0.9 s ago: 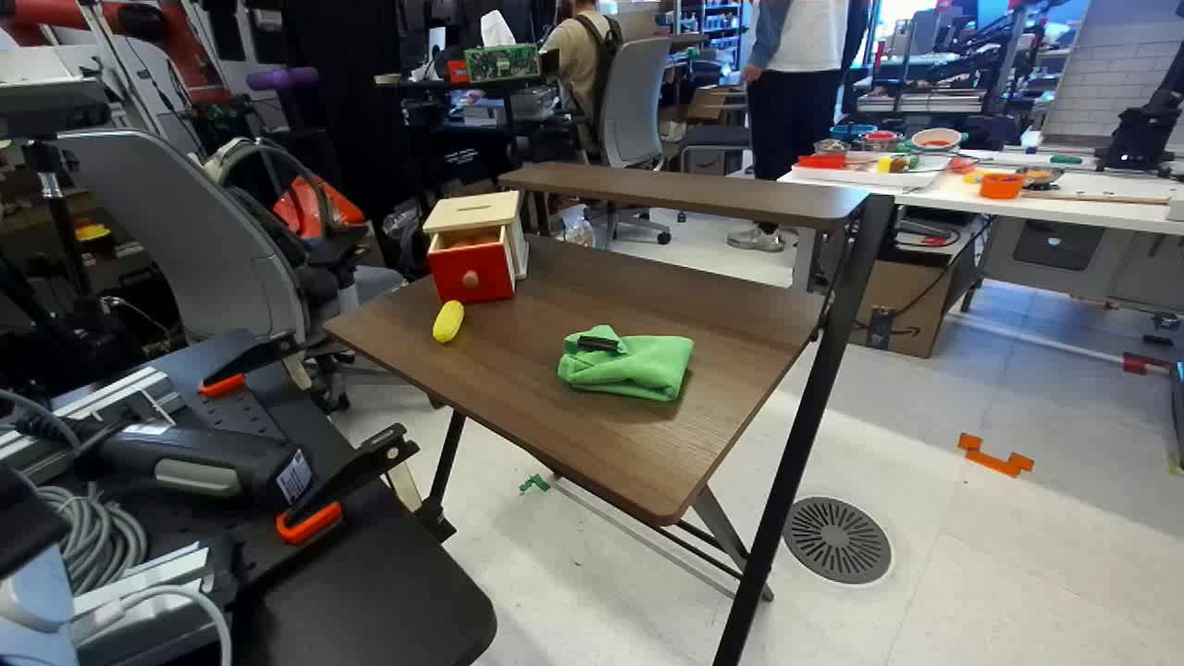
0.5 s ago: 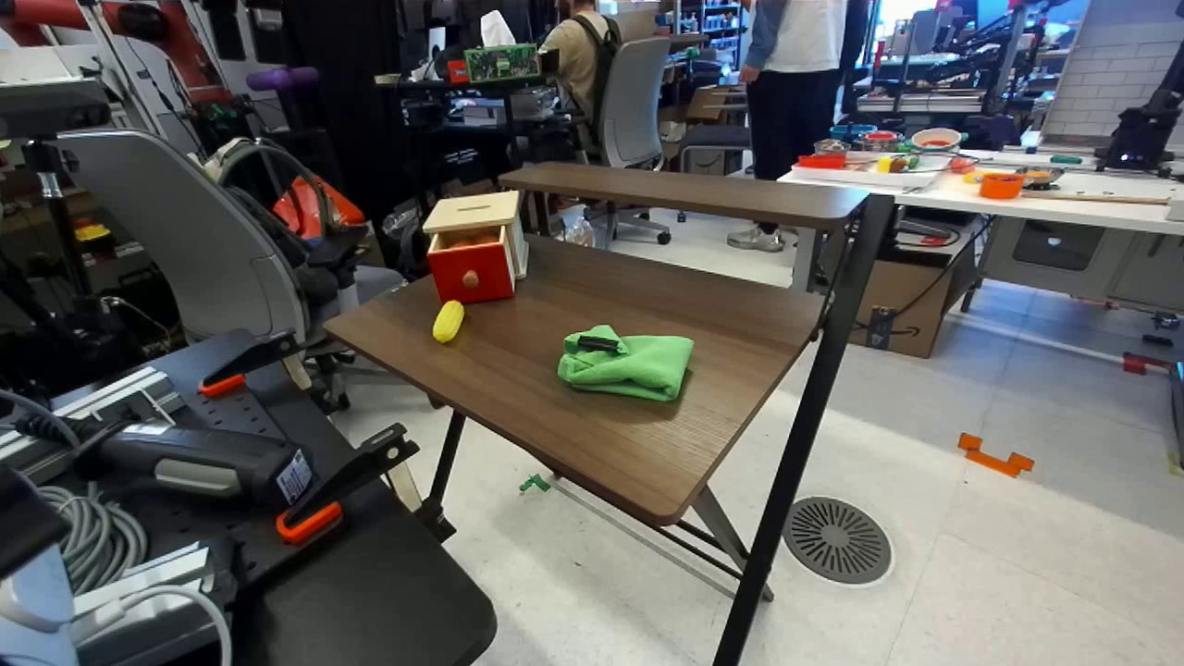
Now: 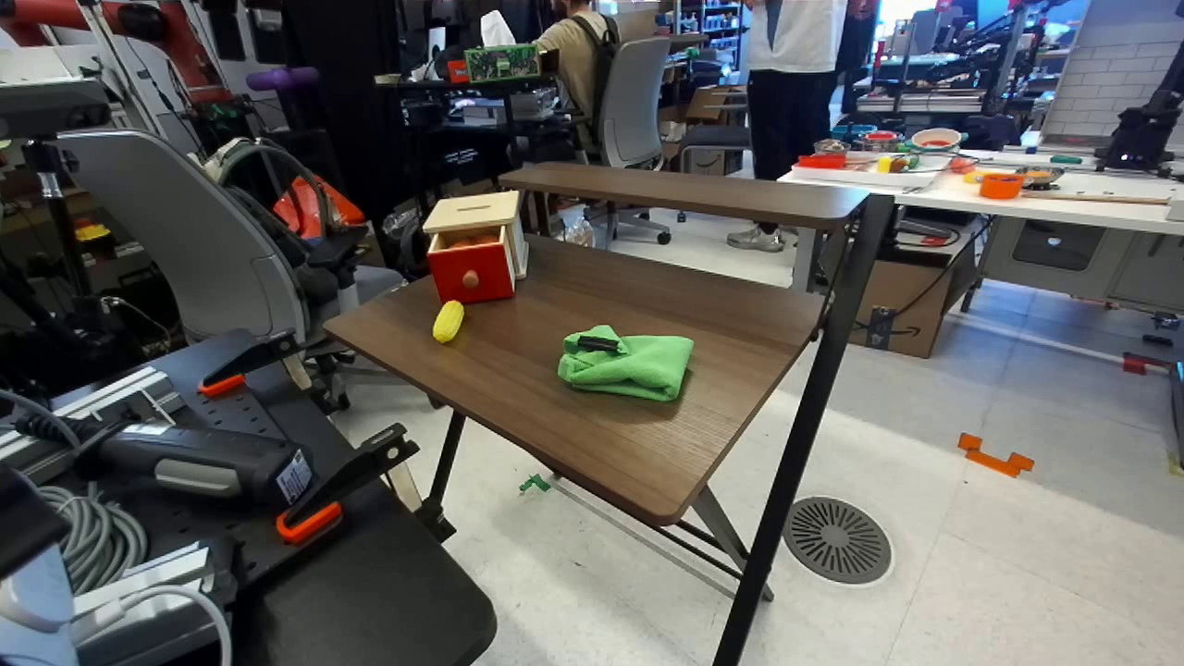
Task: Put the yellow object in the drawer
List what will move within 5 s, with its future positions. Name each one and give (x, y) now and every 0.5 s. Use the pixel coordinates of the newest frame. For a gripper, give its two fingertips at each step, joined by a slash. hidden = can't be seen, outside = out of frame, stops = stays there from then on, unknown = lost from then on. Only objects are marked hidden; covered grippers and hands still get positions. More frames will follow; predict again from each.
yellow banana-shaped toy: (448, 322) (448, 322) (448, 322) (448, 322) (448, 322) (448, 322) (448, 322) (455, 316) (455, 295) (454, 259) (459, 224)
gripper: (275, 60)/(238, 58) (375, 98)/(325, 105) (431, 192)/(371, 196) (445, 267)/(382, 267) (473, 308)/(411, 310) (486, 324)/(426, 328) (484, 319)/(430, 323) (472, 317)/(451, 319) (467, 301)/(452, 301) (466, 265)/(454, 264) (475, 225)/(468, 221)

